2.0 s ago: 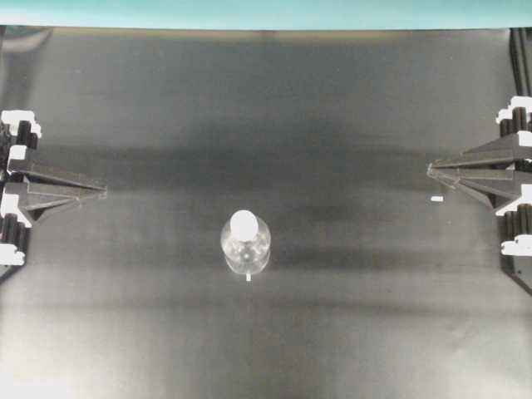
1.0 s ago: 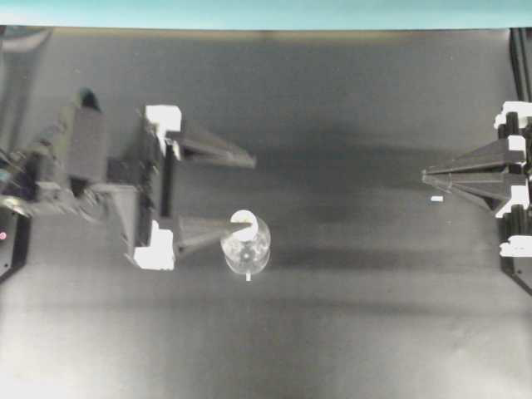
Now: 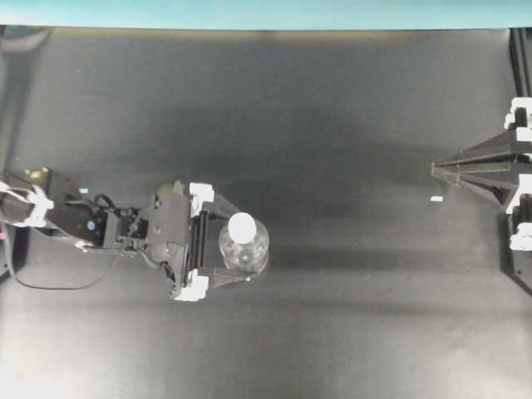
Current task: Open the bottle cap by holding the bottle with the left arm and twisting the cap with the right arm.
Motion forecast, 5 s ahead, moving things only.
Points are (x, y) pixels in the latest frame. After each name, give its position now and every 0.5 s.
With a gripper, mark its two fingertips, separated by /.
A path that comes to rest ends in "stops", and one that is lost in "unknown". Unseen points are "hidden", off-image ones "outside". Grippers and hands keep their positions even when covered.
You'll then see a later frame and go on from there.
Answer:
robot's left gripper: (267, 221)/(263, 276) (271, 229)/(268, 275) (271, 232)/(267, 278) stops
robot's right gripper: (442, 172)/(442, 165) (431, 206)/(431, 200) (386, 214)/(414, 175) (268, 210)/(312, 177) (221, 218)/(268, 183) (226, 248)/(268, 211) (231, 237)/(254, 214) (247, 243)/(254, 213) (255, 243)/(245, 213) (256, 242)/(237, 216) (261, 243)/(244, 216)

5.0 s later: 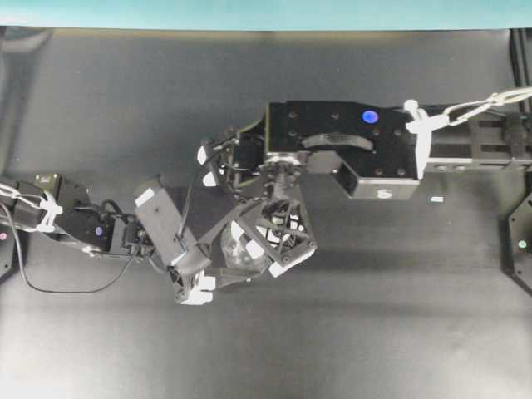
robot's right gripper: (261, 243)/(243, 216) (269, 253)/(242, 205) (272, 226)/(268, 165) (233, 219)/(278, 179) (229, 235)/(275, 202) (230, 246)/(272, 217) (238, 241)/(263, 222) (247, 245)/(258, 217) (253, 246)/(244, 216) (267, 239)/(249, 213) (271, 237)/(248, 214)

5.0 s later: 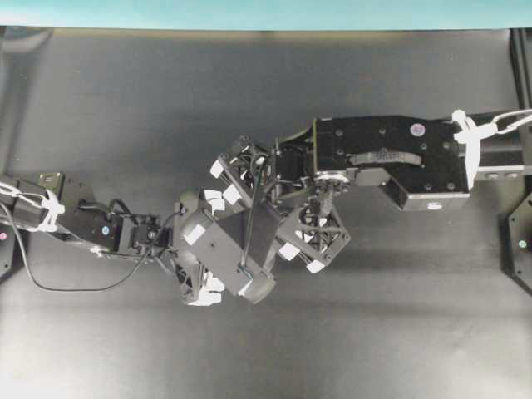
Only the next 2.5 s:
robot's right gripper: (271, 236)/(249, 214) (273, 241)/(246, 213) (286, 238)/(257, 180) (322, 236)/(311, 170) (349, 230)/(345, 162) (400, 227)/(395, 159)

